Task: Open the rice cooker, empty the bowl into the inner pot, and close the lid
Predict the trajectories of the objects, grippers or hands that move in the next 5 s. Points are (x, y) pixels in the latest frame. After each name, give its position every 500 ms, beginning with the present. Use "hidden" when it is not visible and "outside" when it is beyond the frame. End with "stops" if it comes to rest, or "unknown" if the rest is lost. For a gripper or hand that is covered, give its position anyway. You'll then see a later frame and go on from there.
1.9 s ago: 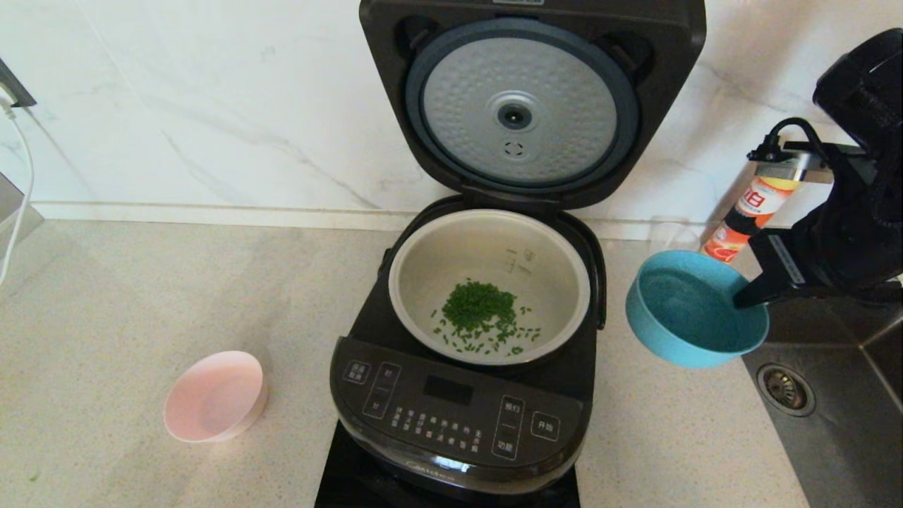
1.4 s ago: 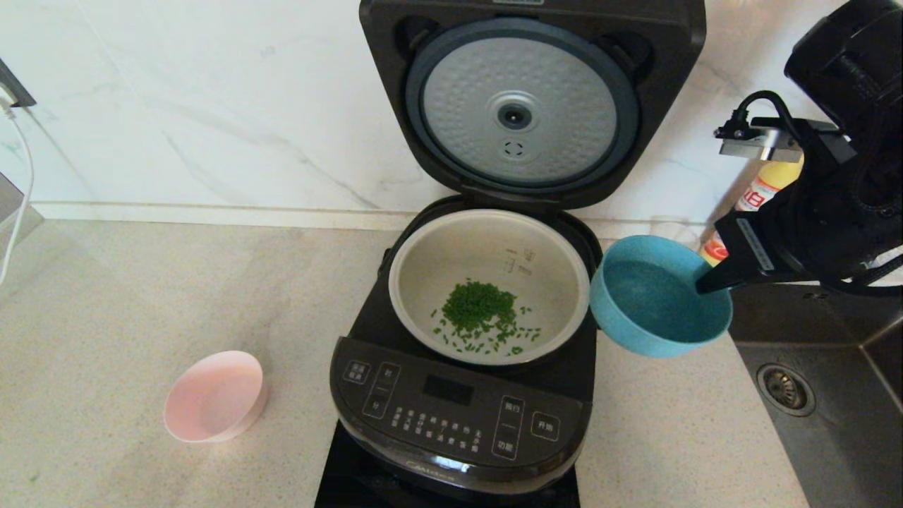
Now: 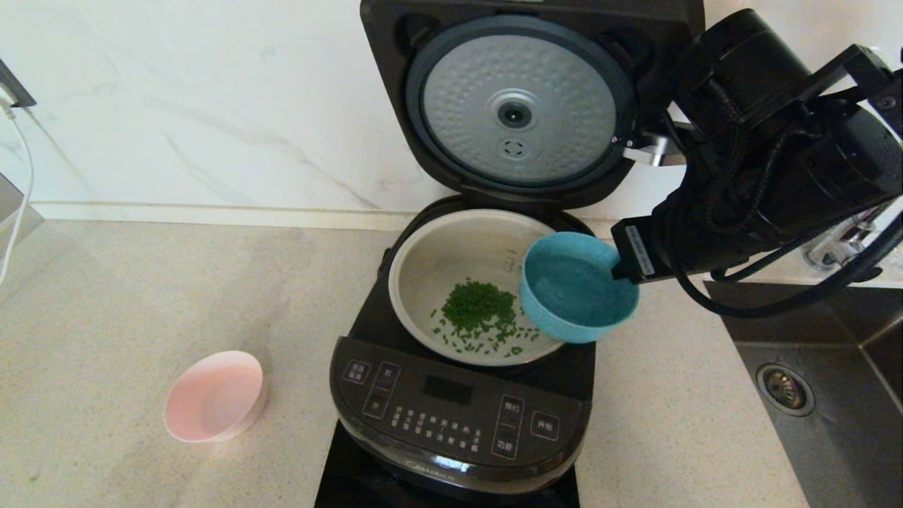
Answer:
blue bowl: (578, 286) (563, 274) (549, 263) (539, 256) (520, 262) (499, 260) (492, 233) (498, 209) (507, 194) (511, 179) (517, 177)
black rice cooker: (470, 346) (474, 346) (478, 345) (483, 344) (485, 343) (485, 343) (485, 343) (485, 343) (485, 343) (490, 341) (493, 338)
robot's right gripper: (608, 246) (589, 238) (580, 219) (569, 212) (547, 220) (525, 224) (519, 199) (529, 173) (540, 162) (545, 139) (548, 137)

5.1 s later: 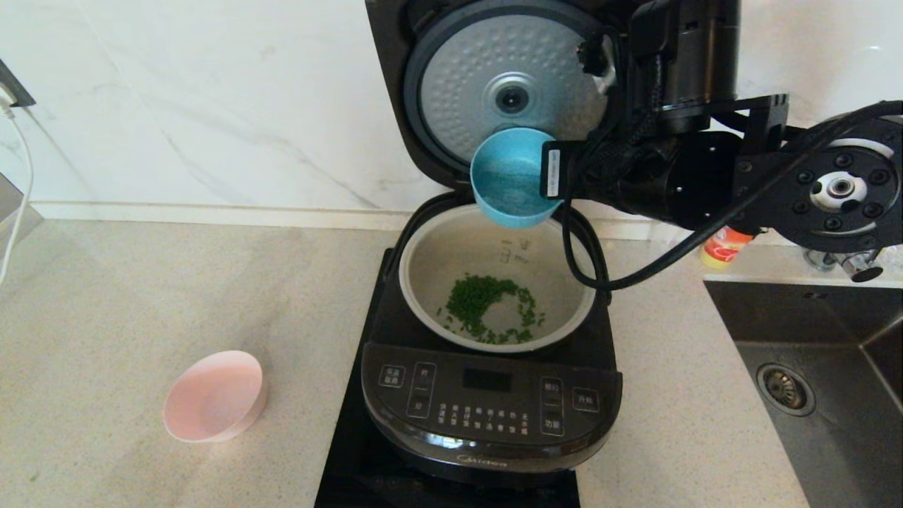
blue bowl: (519, 178) (522, 194) (524, 178) (520, 177) (514, 173) (503, 181) (508, 189) (506, 188) (507, 181) (507, 177) (503, 188)
robot's right gripper: (552, 143) (556, 162) (556, 149) (551, 143) (542, 137) (532, 154) (538, 164) (536, 163) (538, 156) (540, 152) (532, 162)

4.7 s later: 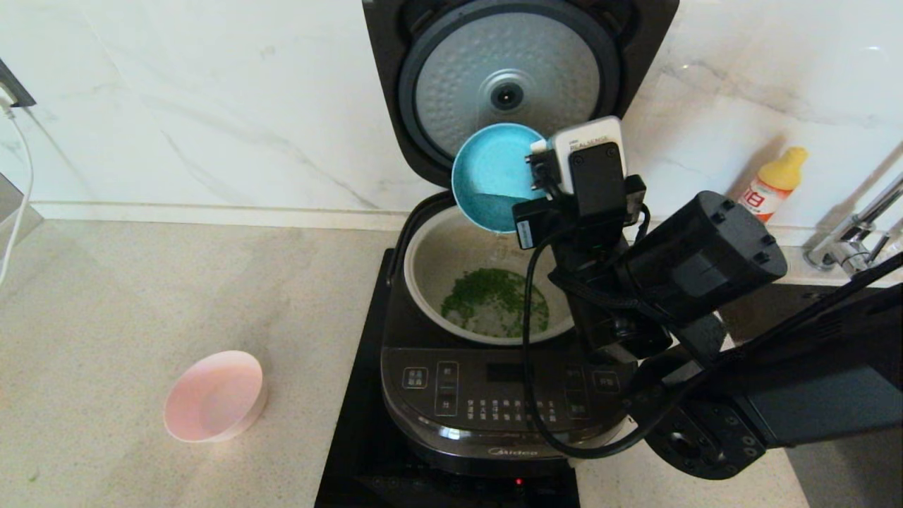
blue bowl: (506, 178) (500, 196) (507, 186) (515, 173) (523, 161) (587, 159) (699, 206) (780, 288) (749, 369) (721, 393) (692, 417)
robot's right gripper: (537, 155) (527, 172) (523, 178) (531, 158) (560, 127) (627, 112) (765, 129) (849, 250) (767, 337) (722, 374) (712, 391)

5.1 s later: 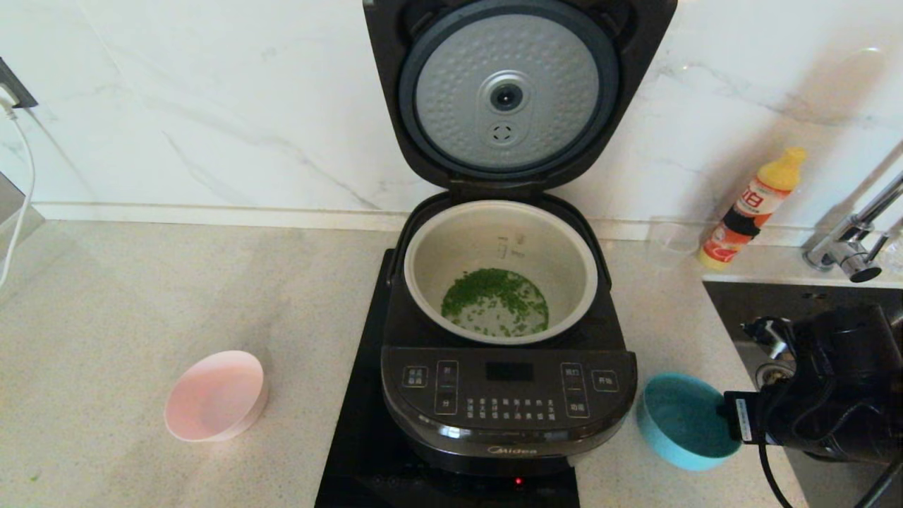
robot's right gripper: (710, 388) (715, 377) (713, 390) (735, 356) (875, 255) outside outside outside outside outside outside

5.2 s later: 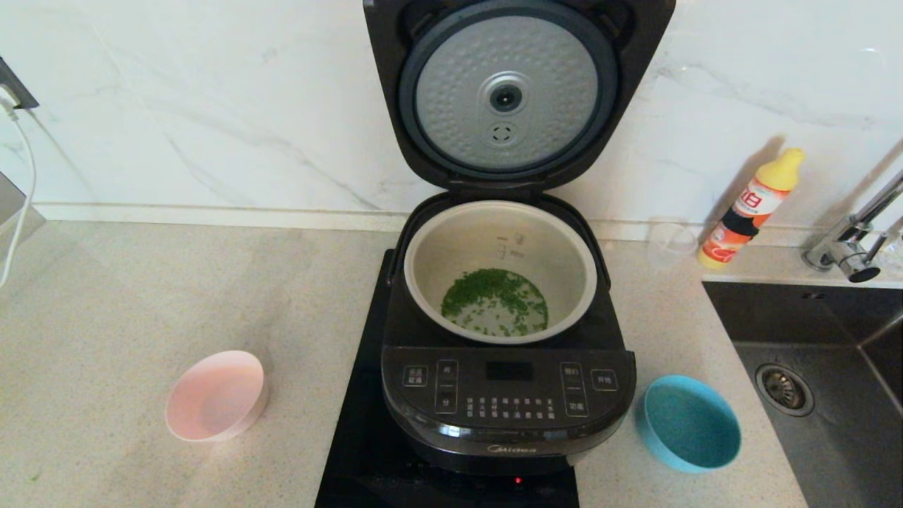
black rice cooker: (505, 334) (505, 334) (505, 334) (505, 334) (506, 334) (507, 333) (502, 325) (490, 316) stops
rice cooker lid: (515, 76) (515, 76) (515, 76) (515, 76) (516, 78) (523, 87) (524, 118) (514, 173) (507, 215) (501, 254) (501, 255)
robot's left gripper: outside outside outside outside outside outside (403, 52) (392, 141) (382, 234) (384, 308) (396, 338)

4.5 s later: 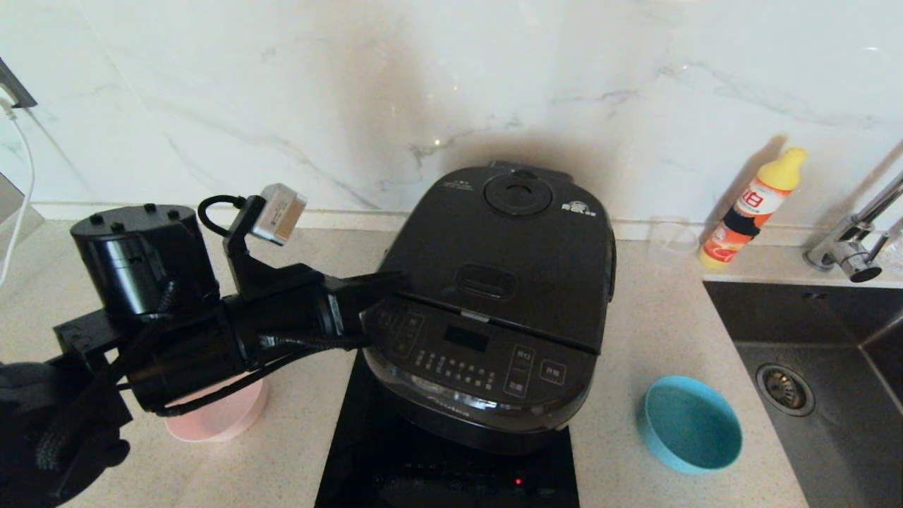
robot's left gripper: (384, 303) (397, 341) (362, 254) (224, 194) outside outside outside stops
robot's right gripper: outside outside outside outside outside outside outside outside outside outside (697, 259)

